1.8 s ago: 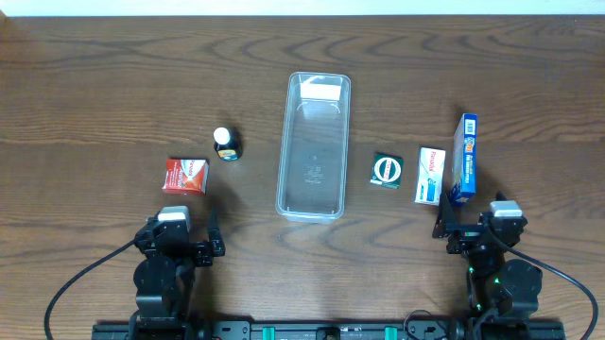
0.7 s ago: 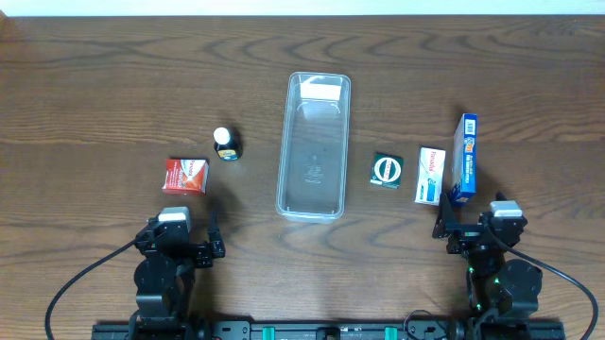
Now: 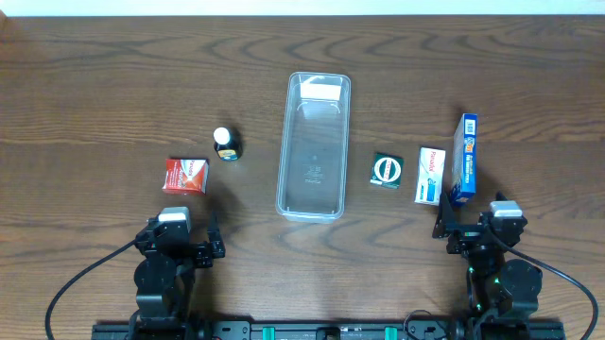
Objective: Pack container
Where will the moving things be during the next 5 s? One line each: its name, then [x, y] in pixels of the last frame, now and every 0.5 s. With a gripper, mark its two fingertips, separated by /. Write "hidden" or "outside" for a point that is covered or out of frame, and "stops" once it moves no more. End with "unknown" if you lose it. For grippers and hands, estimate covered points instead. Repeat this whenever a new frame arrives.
blue and white carton: [464, 159] [464, 159] [464, 159] [464, 159] [464, 159] [464, 159] [464, 159] [457, 138] [375, 113] [327, 107] [308, 124]
robot's right gripper: [442, 196]/[492, 196] [440, 196]/[489, 195] [444, 187]/[492, 186] [429, 134]/[473, 140] [445, 151]/[490, 163] [448, 159]/[482, 169] [453, 153]/[471, 159] [454, 144]/[460, 146] [373, 107]/[378, 107] [320, 112]/[327, 113] [313, 110]/[323, 114]

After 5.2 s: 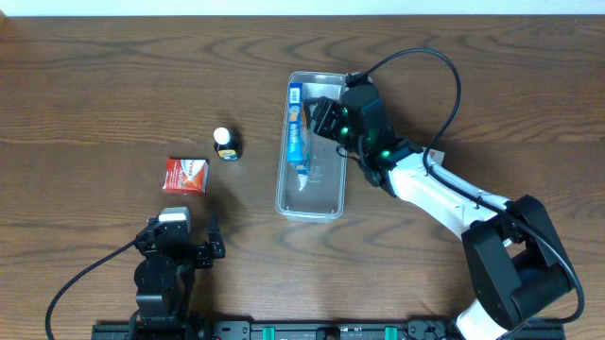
blue and white carton: [299, 132] [297, 133] [297, 133] [306, 132] [317, 142] stops
robot's right gripper: [305, 101]/[324, 109] [300, 98]/[303, 98] [290, 115]/[290, 115] [307, 119]/[307, 119] [337, 128]/[337, 128] [299, 137]/[303, 135] [296, 155]/[296, 155] [295, 163]/[295, 163] [293, 179]/[293, 179] [301, 169]/[301, 169] [300, 179]/[300, 179]

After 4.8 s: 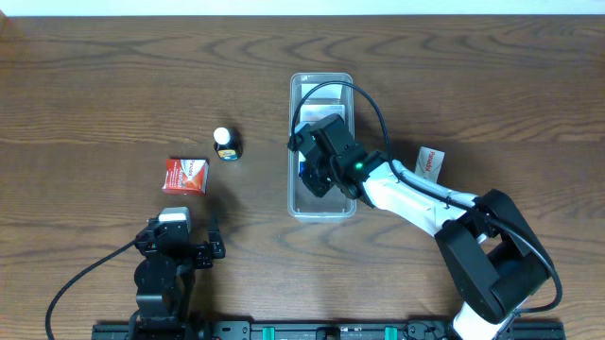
blue and white carton: [321, 141] [321, 141] [321, 132] [321, 128] stops
white Panadol box: [426, 176] [426, 176] [426, 176] [426, 176] [426, 176] [426, 176] [428, 171] [402, 130] [341, 85] [310, 104] [305, 113]
robot's right gripper: [302, 166]/[302, 166] [294, 183]/[294, 183] [303, 163]/[303, 163] [314, 159]/[314, 159] [376, 157]/[408, 154] [408, 166]/[444, 178] [413, 177]/[430, 183] [398, 129]/[416, 133] [321, 96]/[340, 95] [298, 106]/[316, 108] [294, 104]/[316, 108]

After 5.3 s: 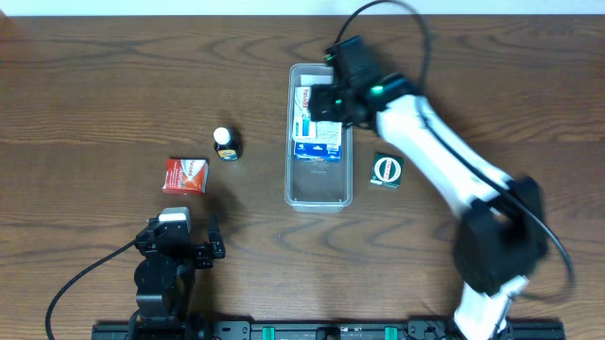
small dark green box: [387, 171] [387, 171] [387, 171] hidden hidden hidden hidden [390, 149] [372, 83] hidden [330, 119]
robot's right gripper: [312, 103]/[339, 104] [391, 125]/[427, 131] [372, 164]/[404, 164] [369, 170]/[399, 173] [376, 168]/[406, 171] [380, 157]/[413, 154] [378, 161]/[410, 162] [381, 153]/[405, 155] [346, 83]/[374, 81] [314, 111]/[340, 110] [312, 110]/[344, 110]

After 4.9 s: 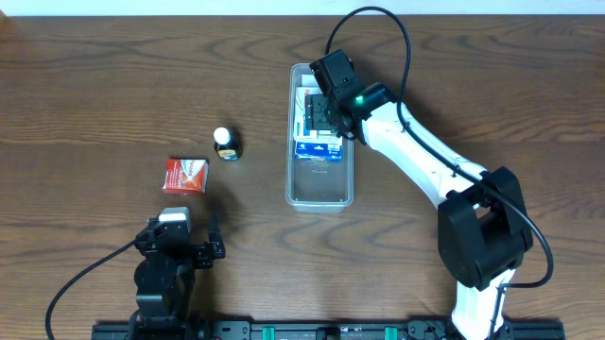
robot's left gripper: [166, 213]/[215, 212] [166, 213]/[215, 212] [166, 213]/[215, 212] [166, 213]/[215, 212] [139, 202]/[192, 193] [155, 179]/[204, 173] [157, 190]/[199, 168] [159, 189]/[176, 147] [165, 193]/[175, 149] [164, 164]/[174, 121] [181, 191]/[183, 149]
robot's right gripper: [311, 110]/[344, 110] [314, 114]/[341, 114] [420, 113]/[474, 123] [448, 126]/[509, 138] [446, 131]/[505, 142] stops

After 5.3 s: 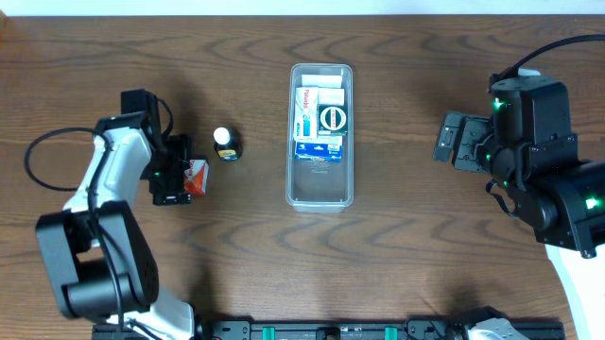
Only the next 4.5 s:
red Panadol box: [185, 177] [186, 173] [185, 178] [185, 181] [180, 166] [244, 147] [303, 157] [323, 179] [331, 185] [332, 186]
robot's left gripper: [191, 198]/[193, 158] [196, 195]/[197, 157] [195, 199]/[199, 161] [188, 193]/[196, 172] [173, 176]/[188, 157] [234, 148]/[266, 143] [306, 161]/[336, 166] [313, 174]/[341, 179] [325, 183]/[354, 189] [322, 184]/[358, 191]

